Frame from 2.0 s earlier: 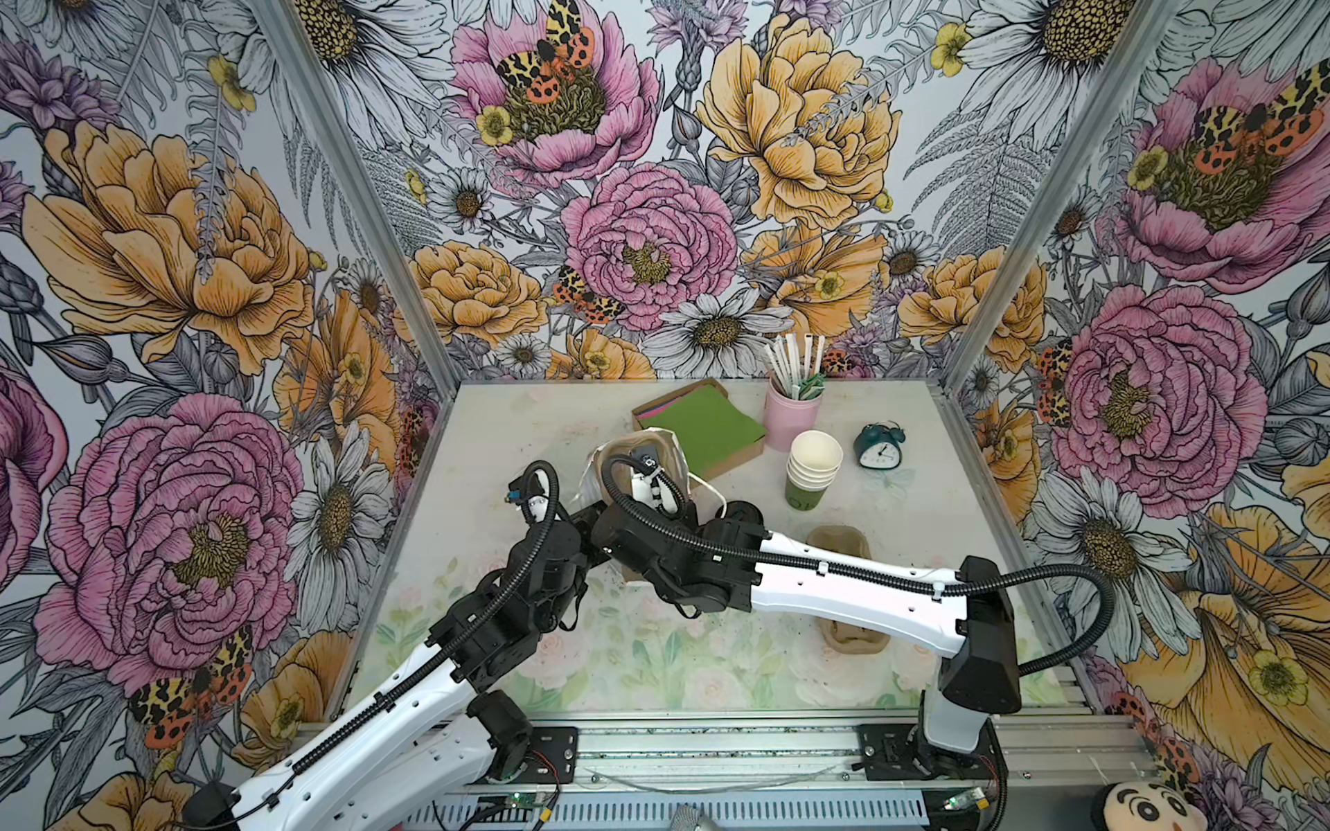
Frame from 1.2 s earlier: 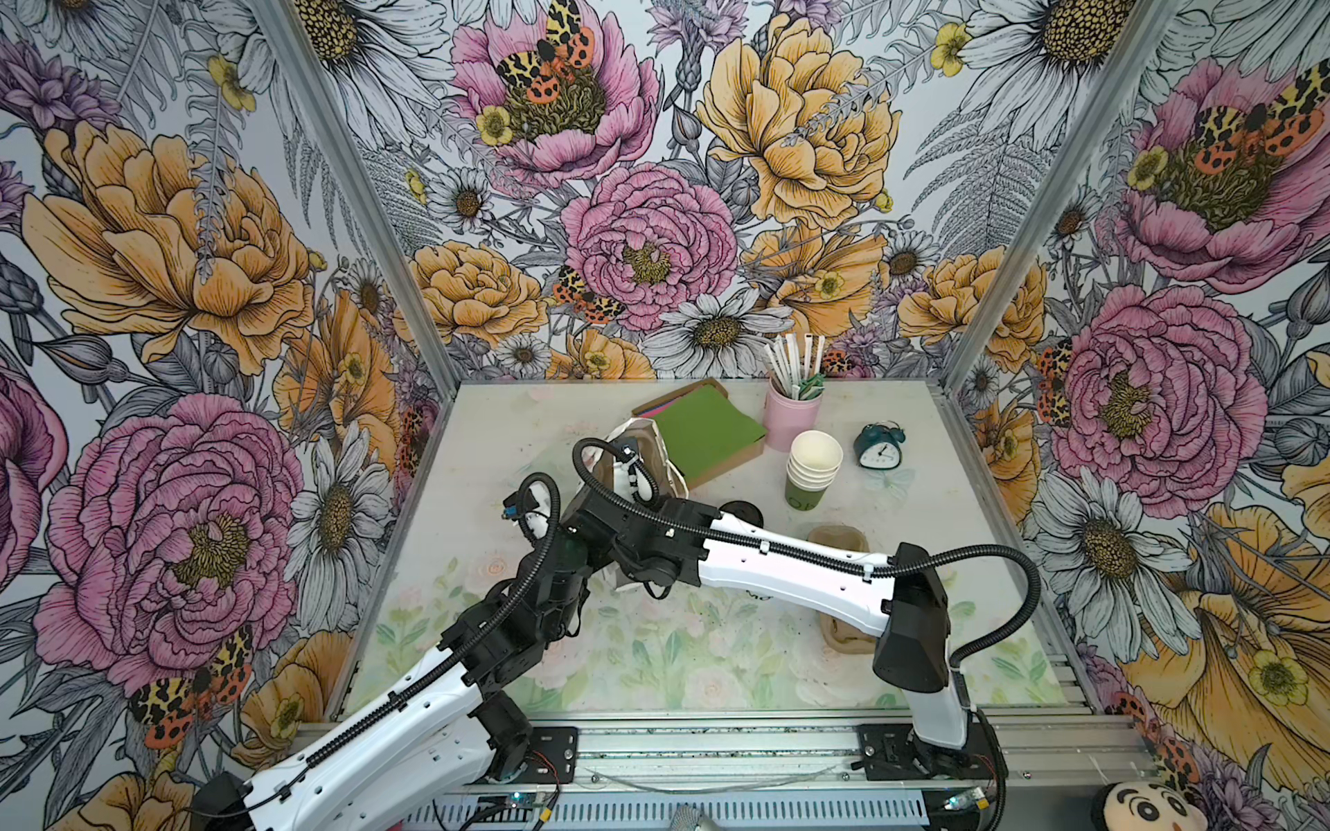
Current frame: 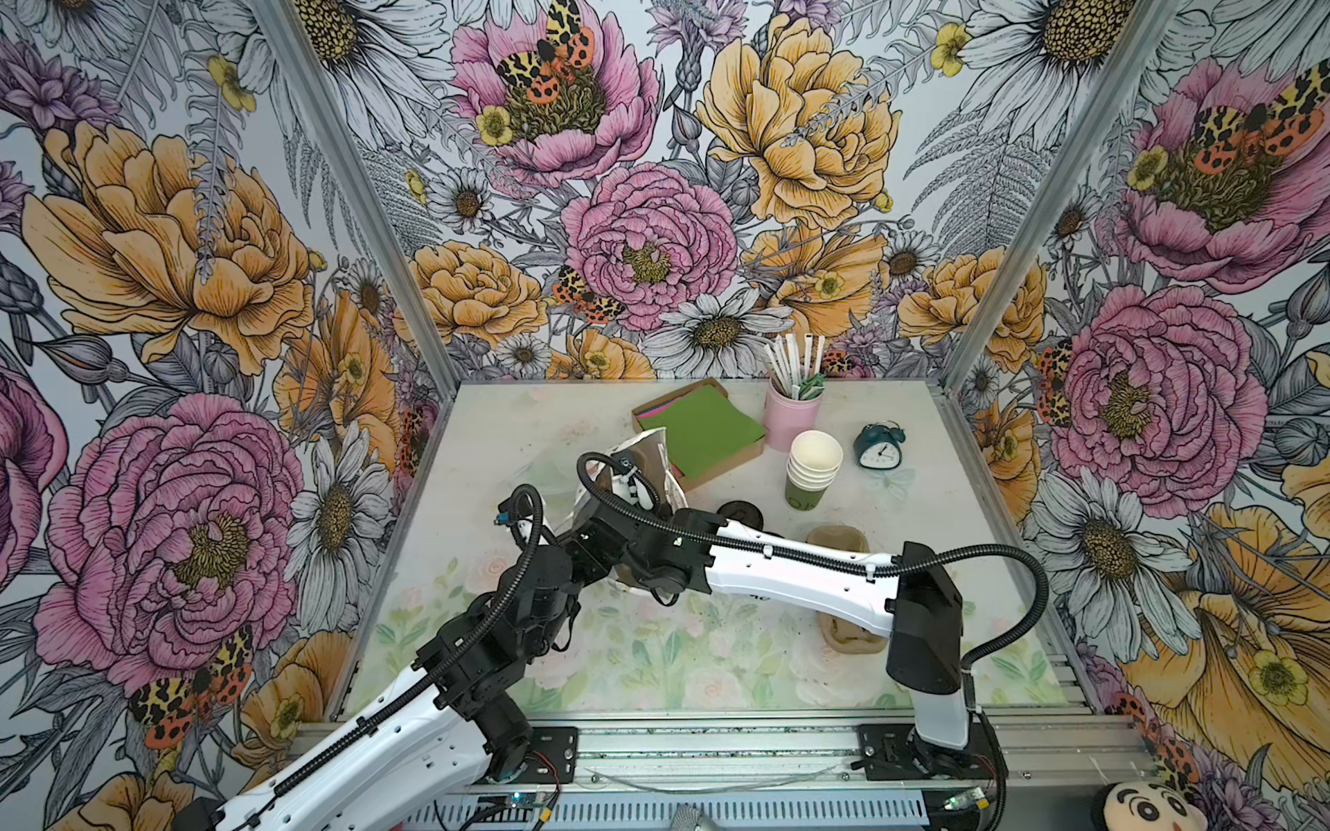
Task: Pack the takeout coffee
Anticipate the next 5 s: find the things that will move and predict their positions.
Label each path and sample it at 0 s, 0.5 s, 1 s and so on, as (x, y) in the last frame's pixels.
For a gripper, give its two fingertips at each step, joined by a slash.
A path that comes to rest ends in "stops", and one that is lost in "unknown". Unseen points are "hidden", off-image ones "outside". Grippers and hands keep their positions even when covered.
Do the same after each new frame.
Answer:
brown pulp cup carrier: (636, 507) (619, 530) (619, 529) (619, 528) (620, 528) (625, 528) (648, 542) (648, 542) (649, 536) (650, 529) (653, 523)

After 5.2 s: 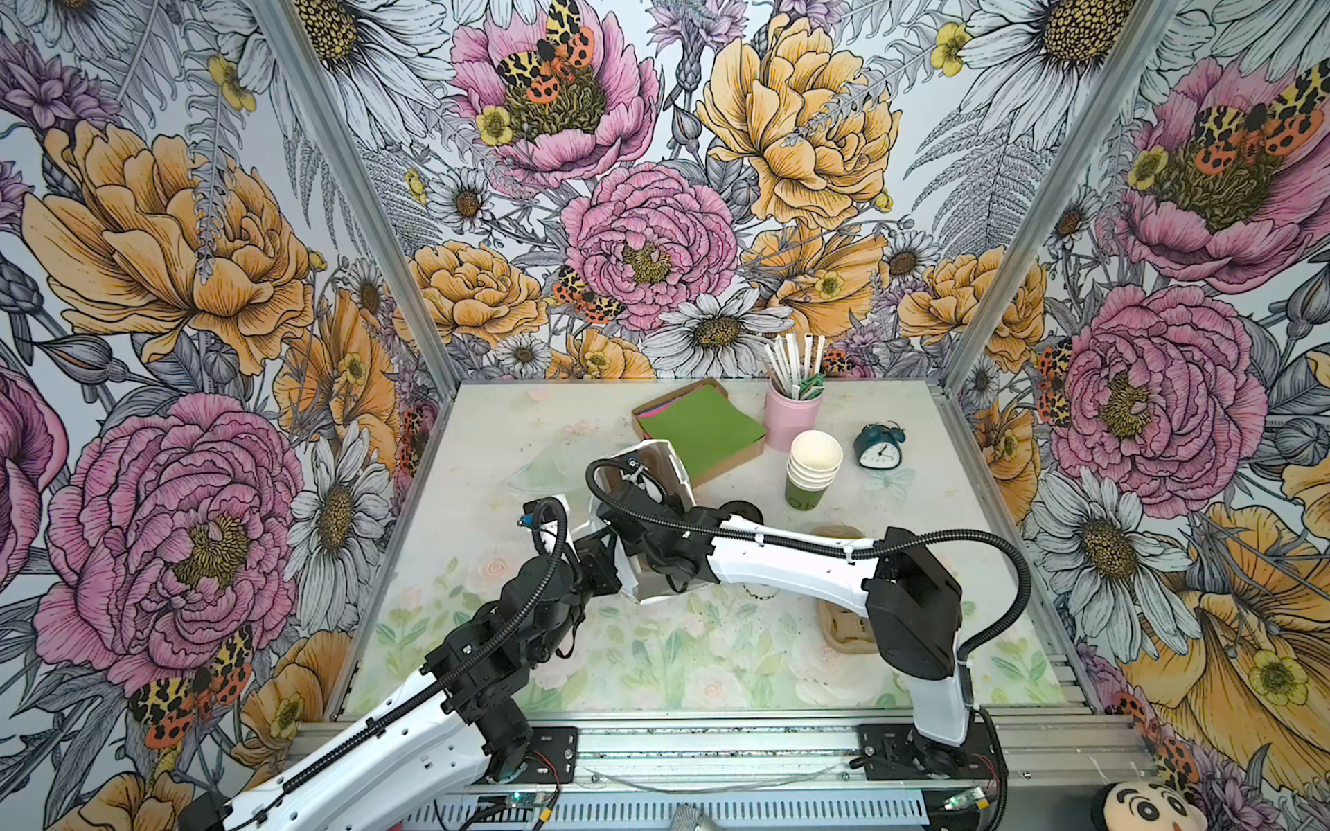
white paper bag: (646, 524) (648, 521) (643, 523) (638, 526) (635, 529) (633, 527) (629, 513) (614, 519) (615, 527) stops
brown pulp cup carrier: (655, 521) (659, 517) (654, 516) (648, 515) (643, 515) (643, 513) (620, 514) (609, 527) (614, 536) stops
robot's left gripper: (615, 530)/(616, 530) (619, 524)/(620, 524) (610, 530)/(611, 530) (598, 534)/(599, 534) (596, 534)/(597, 534) (594, 531)/(595, 530) (584, 518)/(585, 517) (568, 521)/(569, 520) (578, 540)/(583, 524) (565, 543)/(581, 505) (529, 461)/(582, 436)
robot's right gripper: (636, 509)/(647, 504) (644, 506)/(651, 503) (646, 504)/(647, 503) (636, 498)/(638, 497) (630, 484)/(632, 483) (638, 455)/(683, 437) (723, 469)/(772, 457) (742, 478)/(788, 468) (749, 474)/(795, 467) (754, 476)/(800, 468) (755, 486)/(803, 475)

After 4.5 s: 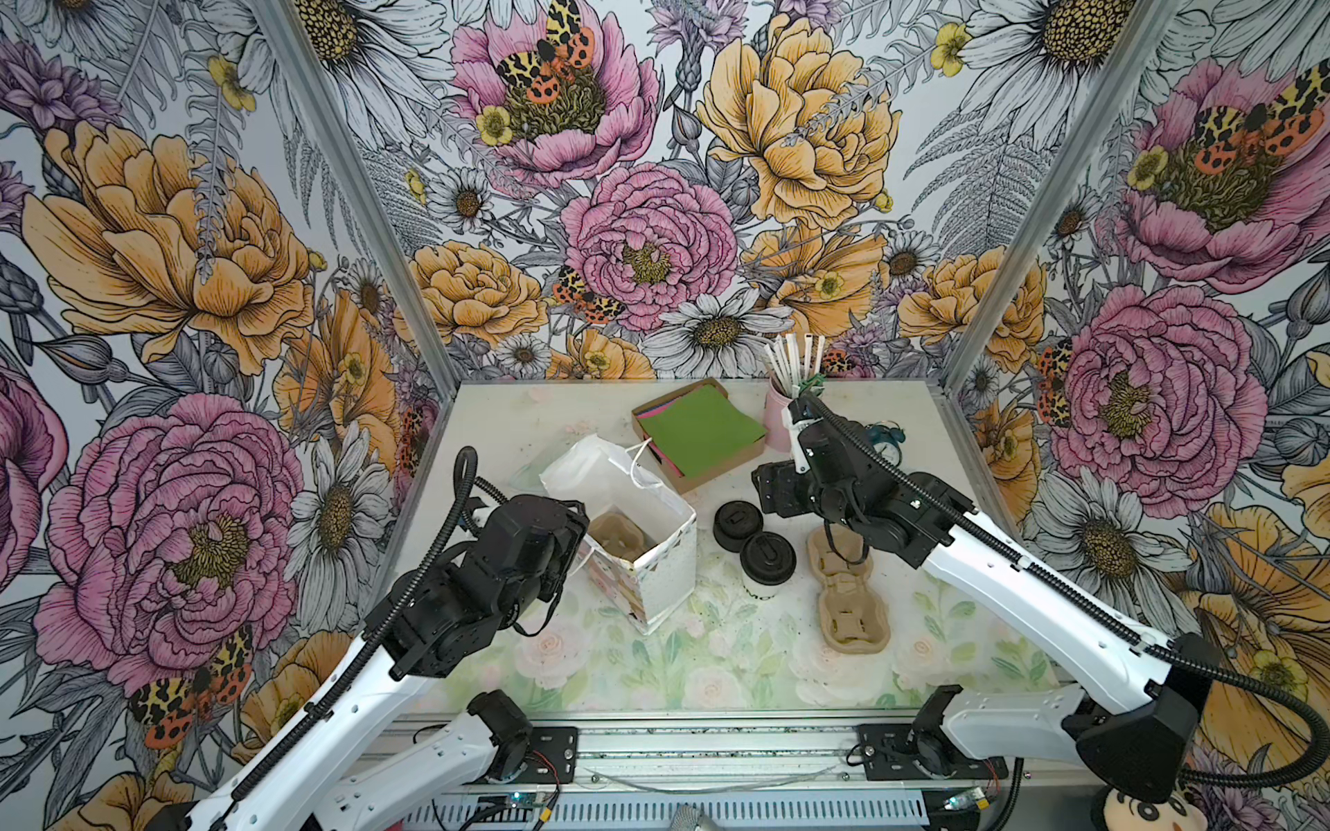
robot's left gripper: (565, 543)/(581, 505) (529, 461)/(582, 436) (527, 432)/(584, 433) (551, 453)/(587, 459) (560, 455)/(572, 457) (572, 458)/(574, 458) (574, 466)/(575, 466) (583, 470)/(584, 470) stops
robot's right gripper: (754, 476)/(800, 468) (755, 485)/(803, 475) (764, 503)/(812, 491) (764, 516)/(810, 504) (760, 521)/(806, 508) (766, 536)/(814, 520) (754, 556)/(804, 532) (748, 567)/(796, 542) stops

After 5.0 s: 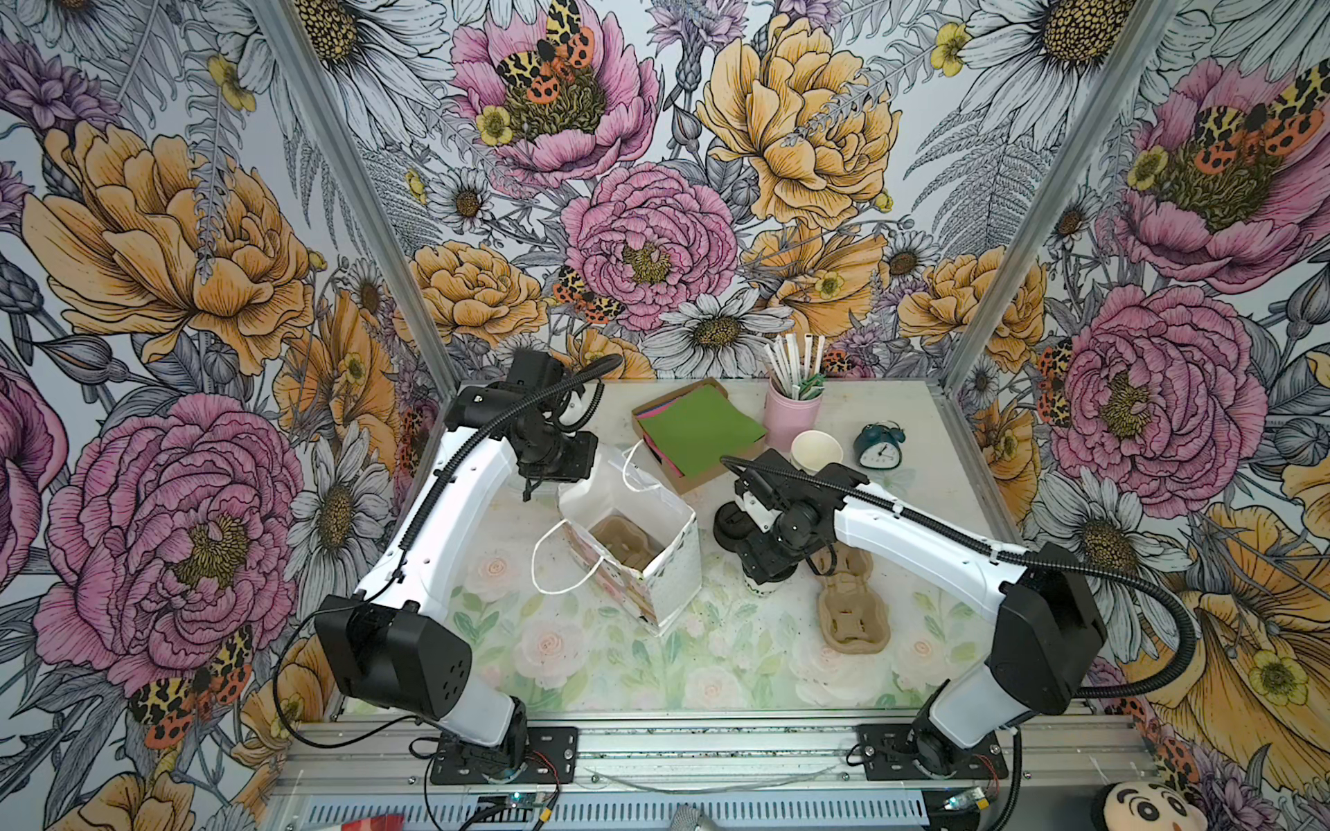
white paper bag: (630, 536) (640, 541) (650, 546) (660, 550) (665, 547) (670, 544) (675, 542) (682, 541) stops
brown pulp cup carrier: (628, 546) (637, 550) (647, 554) (656, 556) (661, 554) (666, 552) (672, 551) (682, 551) (687, 549) (683, 546) (678, 542)
white coffee cup with black lid: (767, 561) (761, 534) (755, 508) (746, 488) (723, 499) (700, 511) (683, 516) (678, 517) (681, 524) stops
robot's left gripper: (587, 472)/(589, 472) (592, 474)/(593, 474) (598, 472)/(599, 472) (632, 481)/(633, 481) (635, 474)/(636, 474) (641, 462)/(642, 462) stops
robot's right gripper: (749, 571)/(789, 547) (753, 537)/(796, 514) (751, 523)/(796, 499) (740, 487)/(787, 472) (738, 481)/(785, 470) (692, 514)/(739, 495) (672, 519)/(723, 498) (663, 521)/(714, 499) (668, 528)/(719, 505) (673, 546)/(721, 522) (676, 546)/(723, 522)

